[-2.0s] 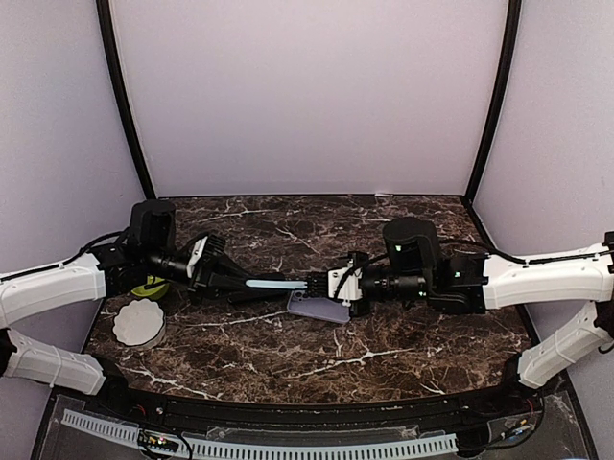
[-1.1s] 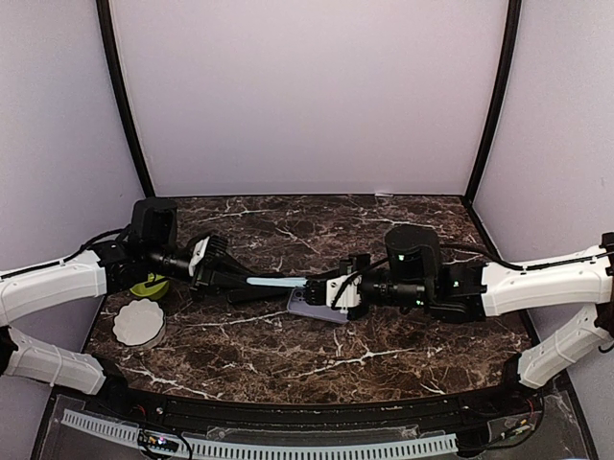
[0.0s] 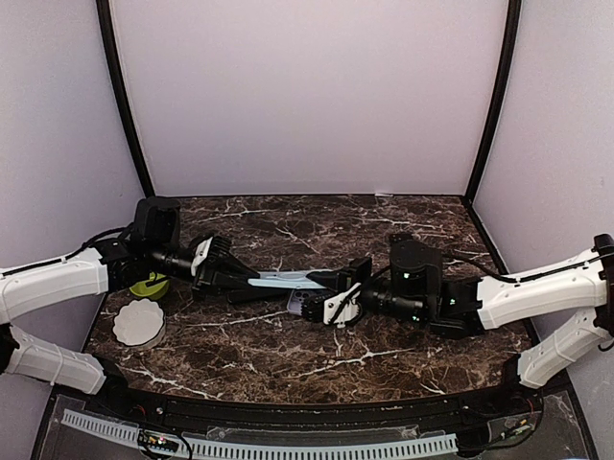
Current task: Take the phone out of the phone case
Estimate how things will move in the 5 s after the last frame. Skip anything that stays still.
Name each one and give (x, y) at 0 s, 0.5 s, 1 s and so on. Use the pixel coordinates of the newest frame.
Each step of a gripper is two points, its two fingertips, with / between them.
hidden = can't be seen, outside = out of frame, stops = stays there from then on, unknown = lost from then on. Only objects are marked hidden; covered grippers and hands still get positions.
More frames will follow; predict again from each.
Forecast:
light blue phone case: (292, 280) (293, 279) (295, 280) (296, 283) (298, 283) (303, 285) (305, 295) (319, 255) (307, 244) (292, 252) (287, 262)
pink phone with black screen: (292, 281) (293, 280) (295, 281) (296, 284) (298, 284) (303, 286) (305, 296) (318, 257) (306, 245) (291, 253) (287, 263)
robot's left gripper: (258, 280)/(256, 289) (259, 281)/(257, 291) (261, 284)/(258, 293) (261, 289)/(259, 297) (262, 289)/(260, 296) (264, 285)/(262, 296) (261, 270)/(261, 289) (252, 253)/(254, 281) (246, 255)/(245, 287) (244, 263)/(240, 290) (244, 266)/(240, 287)
robot's right gripper: (310, 280)/(311, 275) (311, 280)/(311, 275) (313, 281)/(313, 276) (313, 286)/(313, 282) (314, 287)/(313, 283) (318, 290)/(318, 286) (322, 298)/(322, 292) (334, 263)/(336, 258) (333, 251)/(333, 246) (321, 258)/(320, 253) (314, 265)/(313, 261)

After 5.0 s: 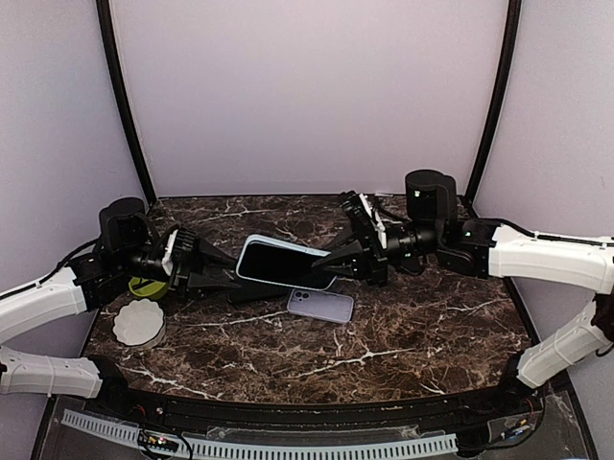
light blue phone case: (287, 263) (287, 266) (287, 269) (287, 275) (288, 282) (291, 297) (293, 305) (293, 312) (302, 347) (301, 328) (295, 307)
pink phone with black screen: (287, 264) (287, 267) (287, 270) (287, 276) (288, 283) (291, 298) (293, 307) (293, 314) (302, 349) (301, 330) (295, 309)
robot's left gripper: (244, 267)/(240, 287) (245, 273)/(242, 287) (246, 275)/(243, 289) (246, 282)/(244, 289) (247, 293)/(245, 299) (247, 311)/(245, 317) (248, 317)/(245, 323) (250, 323)/(247, 329) (252, 328)/(251, 328) (256, 308)/(247, 334) (258, 303)/(250, 329)
robot's right gripper: (314, 266)/(312, 261) (313, 269)/(312, 265) (312, 271)/(311, 266) (312, 273)/(311, 269) (312, 284)/(310, 279) (311, 301)/(309, 295) (313, 307)/(311, 301) (314, 313)/(312, 308) (323, 350)/(319, 345) (324, 331)/(321, 326) (315, 306)/(314, 300)

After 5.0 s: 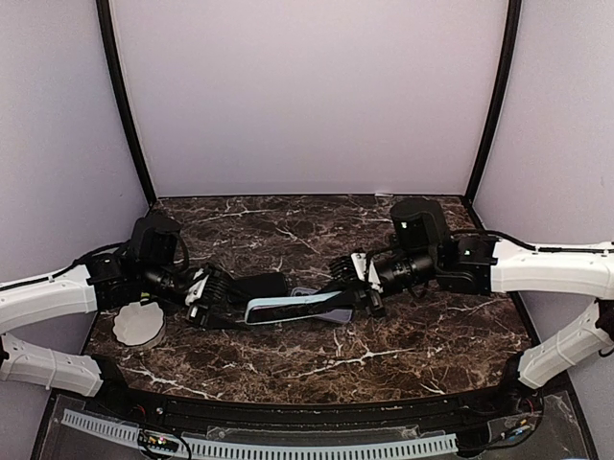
light blue phone case: (295, 307) (292, 296) (293, 300) (299, 313) (298, 321) (293, 328) (294, 332) (302, 346) (305, 339) (307, 325) (307, 319)
pink phone with black screen: (295, 309) (292, 298) (293, 302) (299, 315) (298, 324) (293, 330) (294, 334) (302, 347) (306, 341) (307, 328) (307, 322)
robot's left gripper: (258, 303)/(250, 329) (259, 301)/(255, 315) (260, 306)/(257, 316) (267, 323)/(264, 332) (268, 336)/(264, 346) (267, 342)/(261, 355) (268, 344)/(262, 357) (263, 355)/(253, 372) (264, 350)/(253, 372) (266, 331)/(259, 353) (265, 324)/(262, 340)
robot's right gripper: (315, 306)/(314, 300) (311, 296)/(310, 291) (312, 302)/(311, 296) (319, 314)/(317, 308) (318, 324)/(316, 318) (315, 328)/(313, 323) (317, 327)/(314, 323) (326, 339)/(322, 335) (328, 335)/(325, 330) (328, 324)/(326, 319) (326, 317)/(324, 311)

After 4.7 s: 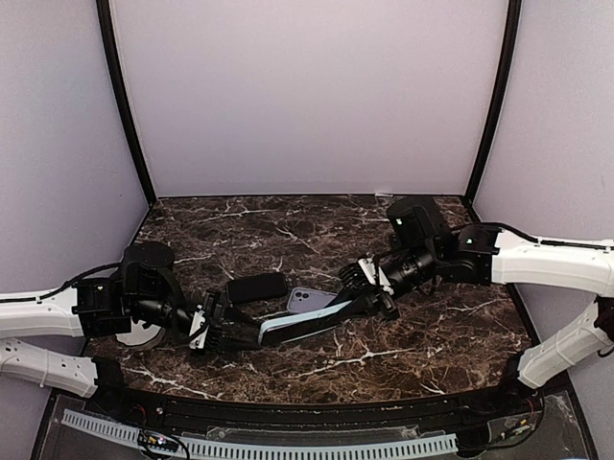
light blue phone case: (307, 321) (306, 318) (306, 316) (304, 316) (301, 330) (307, 365) (306, 347) (304, 326) (301, 315) stops
pink phone with black screen: (307, 324) (306, 321) (306, 319) (304, 319) (301, 332) (307, 366) (306, 348) (304, 327) (301, 316) stops
robot's left gripper: (265, 328)/(260, 346) (265, 324)/(262, 339) (264, 323)/(261, 334) (261, 323)/(259, 331) (257, 335)/(254, 342) (255, 337)/(252, 344) (258, 329)/(249, 352) (260, 331)/(251, 353) (264, 310)/(258, 337) (263, 310)/(257, 336) (262, 307)/(257, 332)
robot's right gripper: (328, 320)/(325, 315) (326, 316)/(324, 311) (327, 316)/(325, 310) (327, 316)/(324, 311) (323, 328)/(321, 322) (327, 361)/(323, 356) (327, 344)/(325, 339) (321, 323)/(319, 318) (317, 316)/(315, 311) stops

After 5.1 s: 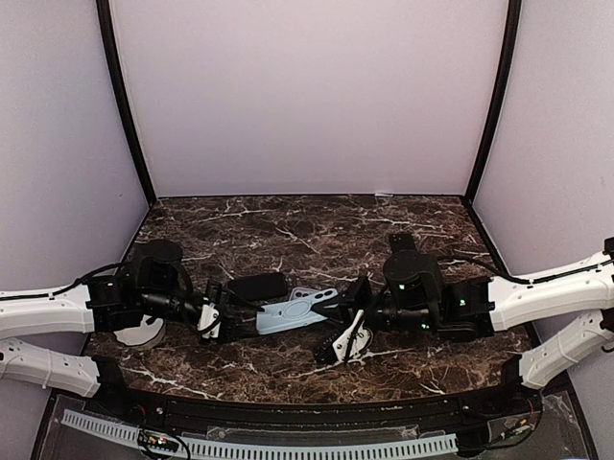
light blue phone case: (298, 311) (302, 315) (304, 315) (309, 268) (308, 260) (304, 268) (299, 277) (297, 281) (295, 281) stops
pink phone with black screen: (298, 313) (302, 317) (304, 317) (309, 270) (308, 262) (304, 270) (299, 279) (297, 283) stops
robot's left gripper: (262, 307)/(257, 331) (260, 303)/(258, 324) (252, 267)/(254, 290) (244, 254)/(249, 274) (238, 260)/(241, 278) (238, 271)/(239, 289) (239, 278)/(239, 296) (240, 283)/(239, 301) stops
robot's right gripper: (315, 314)/(313, 310) (318, 320)/(316, 316) (319, 331)/(317, 327) (324, 269)/(325, 264) (326, 261)/(328, 255) (326, 276)/(327, 269) (323, 283)/(324, 276) (322, 289)/(321, 282) (320, 288)/(320, 281) stops

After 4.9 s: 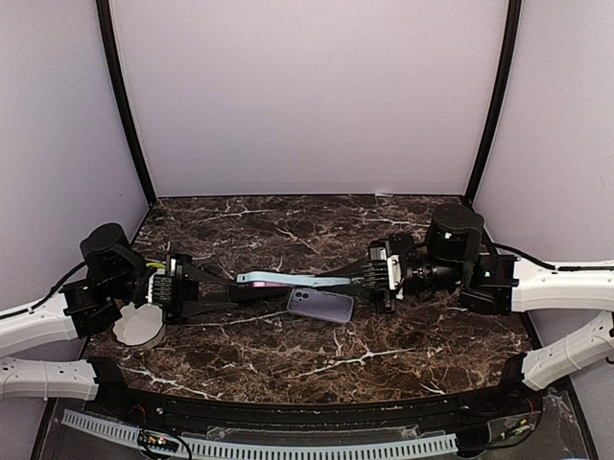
light blue phone case: (293, 280) (289, 280) (286, 281) (284, 279) (285, 280) (284, 282) (283, 285) (284, 290) stops
pink phone with black screen: (293, 283) (290, 283) (287, 284) (285, 282) (286, 283) (285, 286) (283, 289) (284, 295) (286, 301) stops
robot's left gripper: (239, 284)/(238, 304) (238, 277)/(238, 301) (243, 278)/(243, 294) (243, 279)/(243, 284) (245, 279)/(245, 285) (247, 283)/(248, 288) (249, 288)/(249, 292) (253, 298)/(253, 302) stops
robot's right gripper: (318, 289)/(317, 282) (315, 286)/(314, 279) (301, 289)/(300, 283) (296, 292)/(296, 280) (300, 325)/(296, 278) (295, 321)/(293, 279) (290, 320)/(291, 283) (250, 295)/(256, 248) (253, 300)/(257, 258) (251, 300)/(256, 262) (249, 296)/(255, 261)

